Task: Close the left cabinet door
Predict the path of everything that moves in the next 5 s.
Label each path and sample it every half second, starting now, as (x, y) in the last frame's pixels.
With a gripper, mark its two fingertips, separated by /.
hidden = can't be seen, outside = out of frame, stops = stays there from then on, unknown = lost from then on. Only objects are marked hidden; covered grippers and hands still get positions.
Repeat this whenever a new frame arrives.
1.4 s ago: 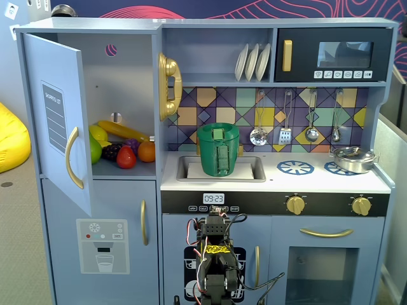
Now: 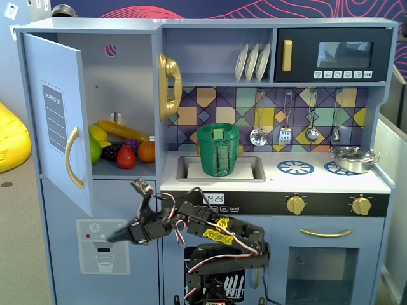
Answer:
blue cabinet door with shopping list: (59, 119) (59, 119) (59, 119) (59, 119) (65, 118) (77, 113) (87, 109) (92, 106) stops
gripper: (121, 244)/(121, 244) (73, 231)/(72, 231) (40, 223)/(40, 223) (34, 216)/(34, 216) (45, 204)/(45, 204) (66, 189)/(66, 189) (95, 176)/(95, 176) (126, 166)/(126, 166) (136, 165)/(136, 165) (153, 182)/(153, 182) (213, 232)/(213, 232)

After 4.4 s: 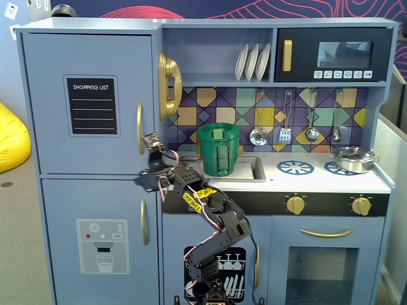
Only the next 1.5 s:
gripper: (144, 178)/(144, 178) (203, 221)/(203, 221) (224, 267)/(224, 267) (224, 280)/(224, 280)

